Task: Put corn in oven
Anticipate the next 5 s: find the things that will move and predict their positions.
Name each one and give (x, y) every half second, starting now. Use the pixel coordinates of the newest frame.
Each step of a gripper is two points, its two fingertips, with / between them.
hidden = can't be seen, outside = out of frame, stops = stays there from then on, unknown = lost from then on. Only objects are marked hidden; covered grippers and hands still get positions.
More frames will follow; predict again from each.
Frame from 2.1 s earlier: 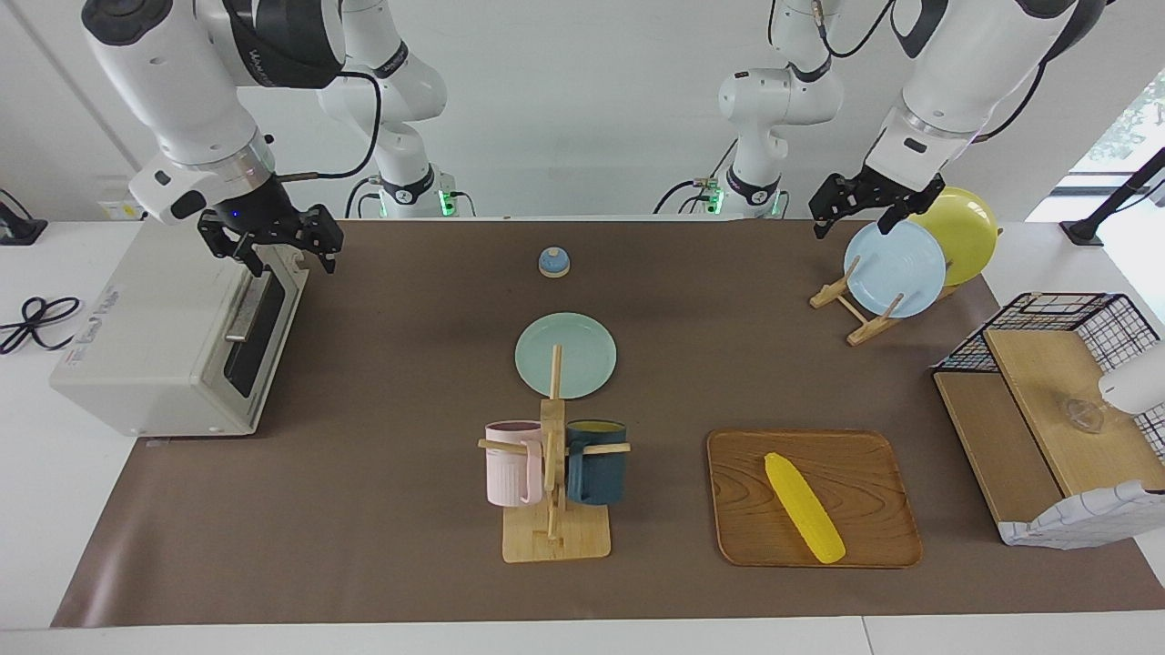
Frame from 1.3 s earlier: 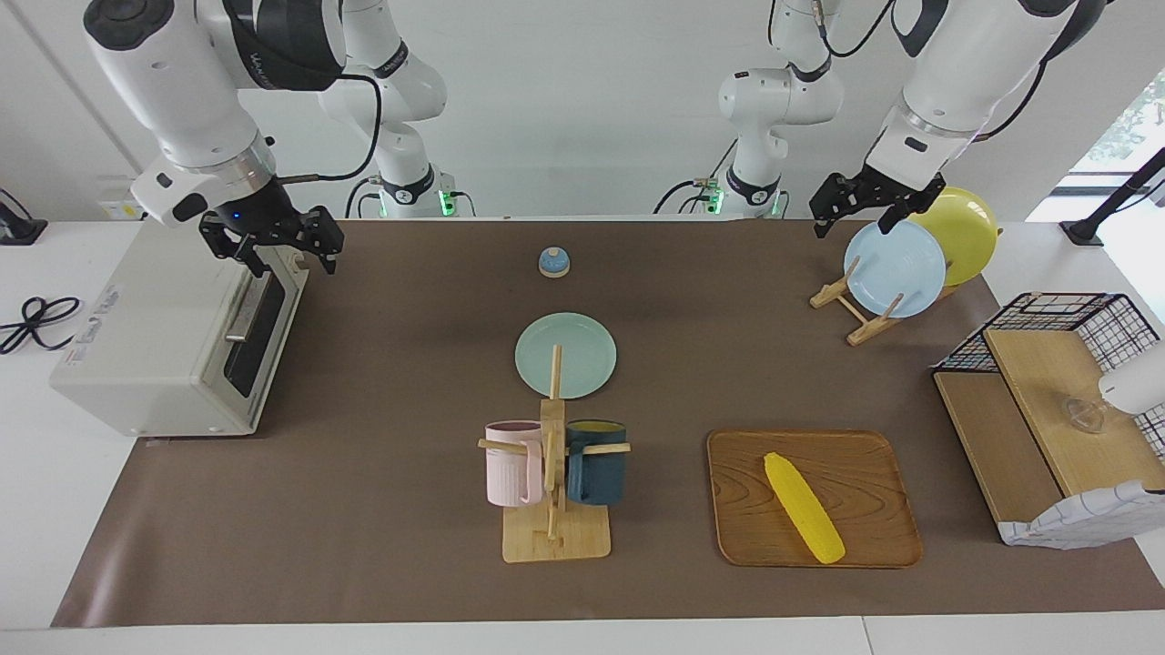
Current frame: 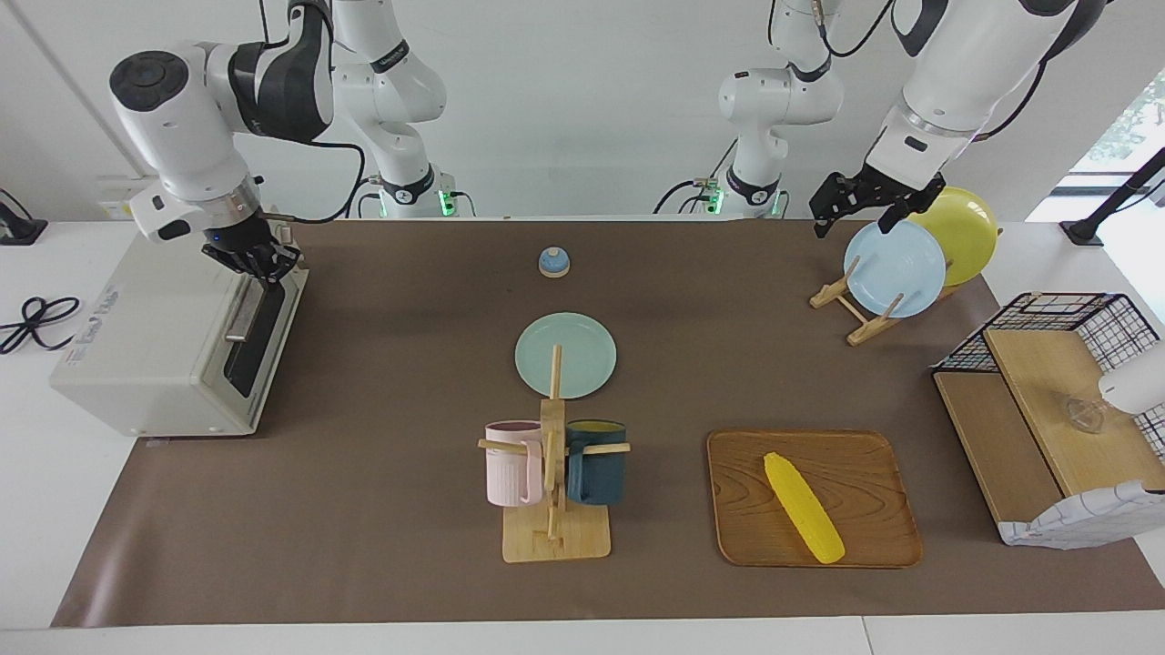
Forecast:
toaster oven door: (260, 340) (260, 340) (261, 340) (267, 340) (279, 342) (296, 347) (314, 356) stops
yellow corn cob: (805, 508) (805, 508) (805, 508) (805, 508) (805, 508) (805, 508) (805, 508) (805, 507) (810, 504) (804, 458) (707, 362)
robot's left gripper: (824, 230)/(883, 225) (824, 230)/(883, 225) (824, 264)/(879, 254) (791, 366)/(843, 356) (765, 448)/(816, 437) (781, 481)/(833, 469) (782, 503)/(832, 489) (787, 513)/(831, 500) (795, 506)/(822, 498) (786, 455)/(814, 445) (630, 336)/(657, 329)
robot's right gripper: (270, 287)/(270, 287) (254, 292)/(254, 292) (250, 293)/(250, 293) (271, 302)/(271, 302) (323, 333)/(323, 333) (352, 359)/(352, 359) (362, 370)/(363, 370) (382, 372)/(382, 372) (391, 373)/(393, 373) (379, 372)/(403, 373) (391, 373)/(392, 373)

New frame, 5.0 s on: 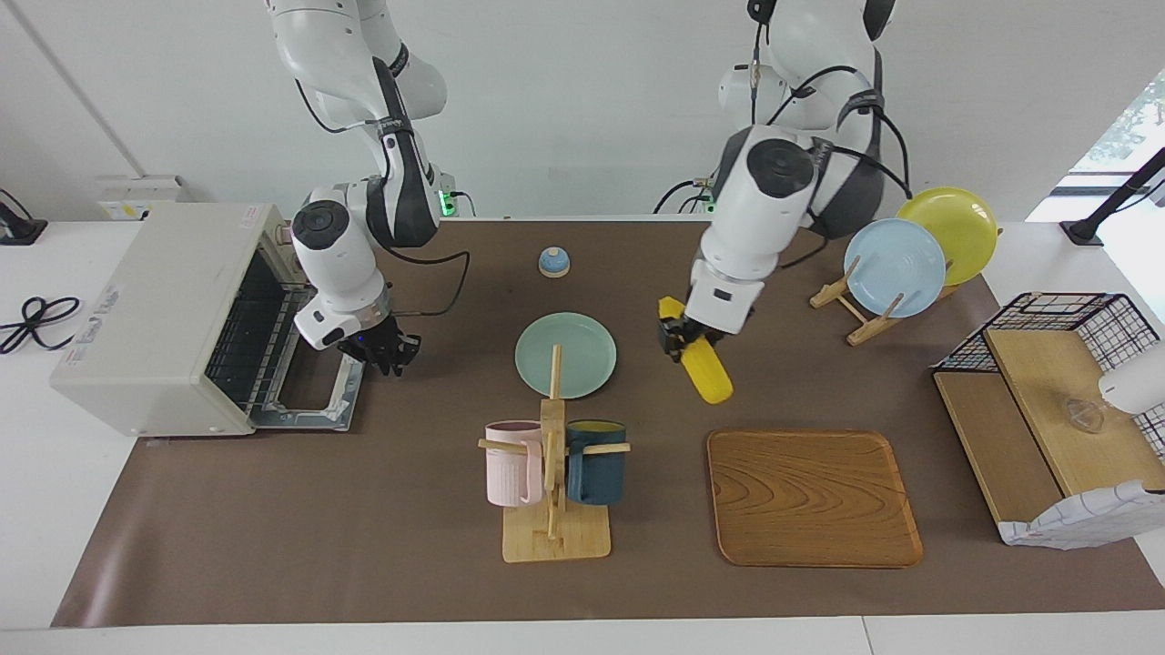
yellow corn cob: (695, 351) (581, 336) (568, 350) (567, 352) (564, 355) (564, 355) (564, 355) (548, 343) (445, 331) (339, 319) (262, 314)
light green plate: (564, 355) (564, 355) (564, 355) (564, 355) (564, 355) (564, 355) (564, 355) (548, 345) (456, 334) (353, 321) (275, 315)
robot's left gripper: (618, 331)/(645, 325) (557, 331)/(584, 330) (550, 345)/(576, 345) (546, 345)/(591, 345) (633, 326)/(684, 320) (765, 312)/(818, 307) (805, 267)/(862, 262) (810, 225)/(867, 220) (818, 222)/(878, 218) (811, 241)/(870, 237) (812, 242)/(872, 238)
robot's right gripper: (391, 373)/(391, 373) (393, 372)/(405, 373) (390, 369)/(425, 371) (389, 369)/(427, 371) (462, 347)/(514, 352) (581, 352)/(631, 360) (598, 363)/(633, 367) (597, 351)/(600, 351) (509, 342)/(511, 343) (377, 318)/(379, 319) (299, 318)/(301, 319)

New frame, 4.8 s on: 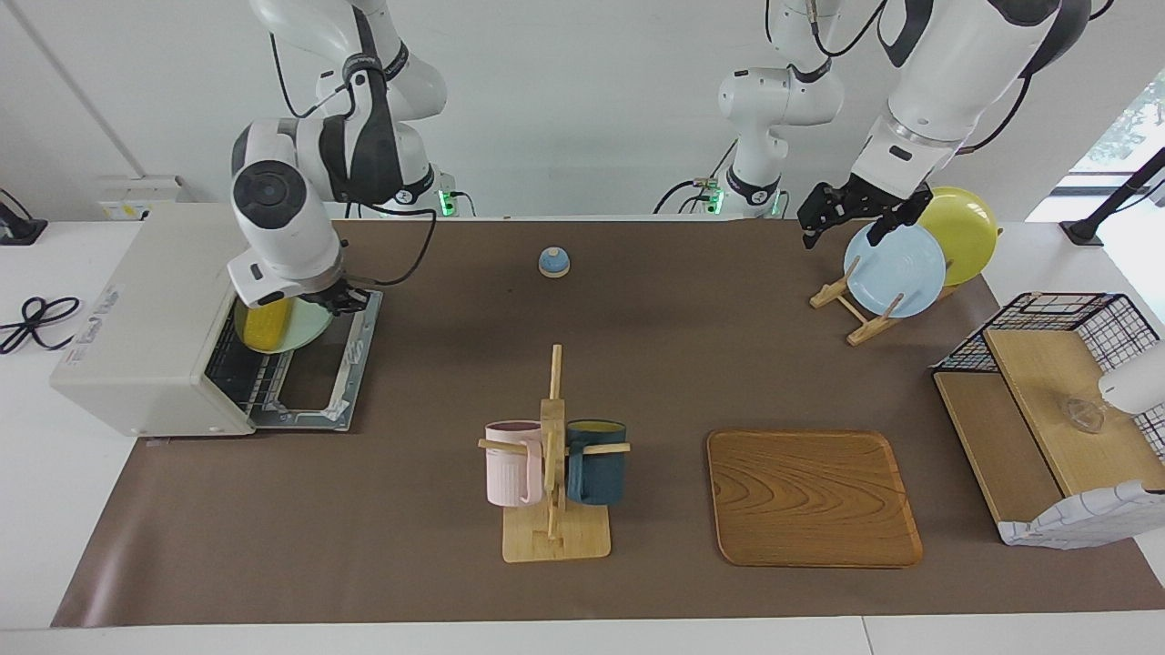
yellow corn cob: (271, 311) (242, 320) (242, 324) (243, 324) (251, 322) (258, 322) (264, 324) (262, 320) stops
light green plate: (286, 311) (253, 322) (253, 326) (254, 327) (260, 324) (265, 324) (264, 324) (262, 322) stops
robot's right gripper: (313, 312)/(314, 313) (297, 325)/(298, 325) (300, 329)/(302, 329) (301, 331)/(303, 331) (285, 326)/(311, 329) (280, 323)/(303, 325) (355, 345)/(355, 345) (381, 364)/(382, 364) (388, 368)/(389, 368) (379, 364)/(380, 364) (364, 354)/(365, 354)

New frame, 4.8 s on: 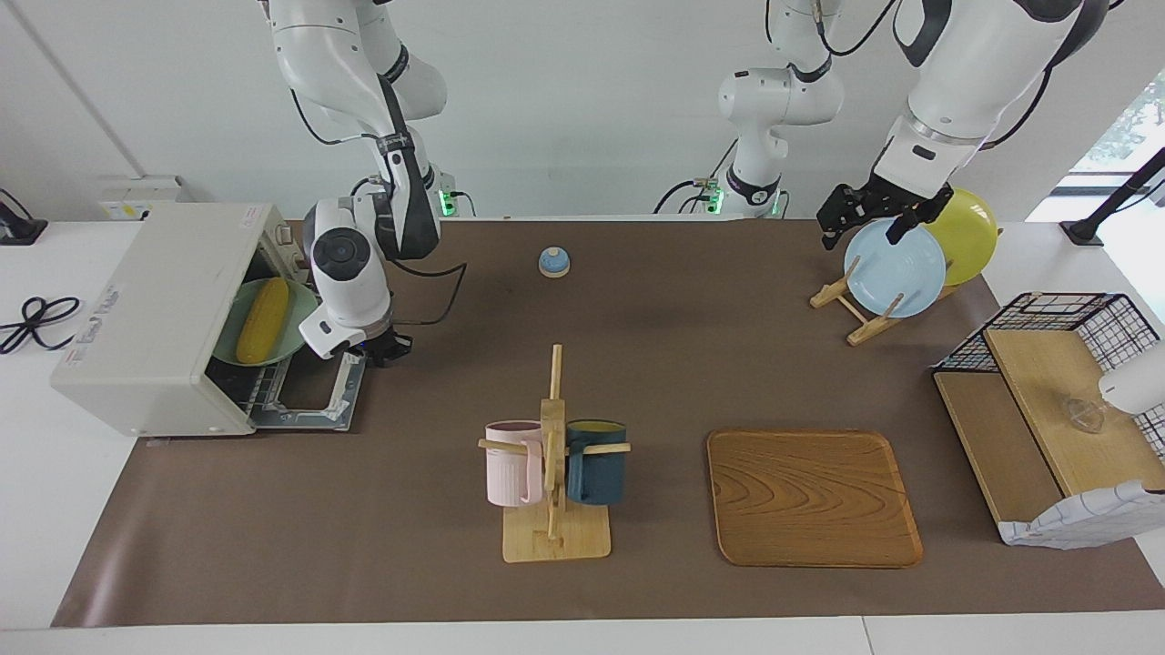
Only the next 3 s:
toaster oven door: (319, 358) (301, 348) (275, 343) (260, 340) stops
robot's right gripper: (369, 360)/(369, 360) (321, 323)/(321, 323) (245, 297)/(252, 298) (257, 265)/(292, 265) (260, 259)/(323, 260) (253, 257)/(317, 258) (250, 256)/(315, 256)

